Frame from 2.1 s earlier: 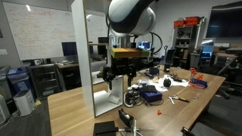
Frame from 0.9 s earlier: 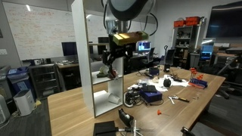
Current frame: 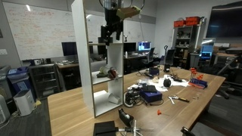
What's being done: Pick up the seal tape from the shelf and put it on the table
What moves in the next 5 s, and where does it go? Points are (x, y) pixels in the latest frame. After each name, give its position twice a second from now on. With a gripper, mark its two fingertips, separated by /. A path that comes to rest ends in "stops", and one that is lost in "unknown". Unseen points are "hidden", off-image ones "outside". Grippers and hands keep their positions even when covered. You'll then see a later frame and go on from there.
black tape roll: (105, 40) (105, 40) (105, 40) (105, 40) (105, 40) (105, 40) (106, 40) (107, 40) (109, 39) (111, 37) (115, 37)
gripper: (118, 40)/(108, 45) (113, 34)/(107, 41) (109, 36)/(104, 45) (108, 34)/(103, 42) (106, 33)/(102, 41) (106, 37)/(101, 44) (109, 37)/(105, 44) (109, 39)/(107, 43) (109, 39)/(107, 42) (109, 40)/(108, 41) (113, 40)/(112, 41)

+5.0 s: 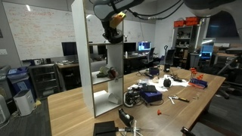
black tape roll: (115, 37) (125, 43) (135, 50) (142, 68) (150, 85) (153, 98) (154, 107) (154, 115) (153, 118) stops
gripper: (113, 40)/(112, 41) (123, 44)/(121, 46) (132, 51)/(130, 53) (145, 67)/(142, 68) (146, 86)/(144, 87) (148, 100)/(146, 100) (149, 109)/(147, 109) (149, 116)/(146, 116) (149, 117)/(147, 117) (152, 115)/(143, 115) (150, 104)/(139, 104)

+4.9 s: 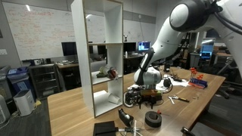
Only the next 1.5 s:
gripper: (152, 109)/(141, 109) (149, 91)/(137, 91) (152, 74)/(139, 74) (163, 64)/(151, 65)

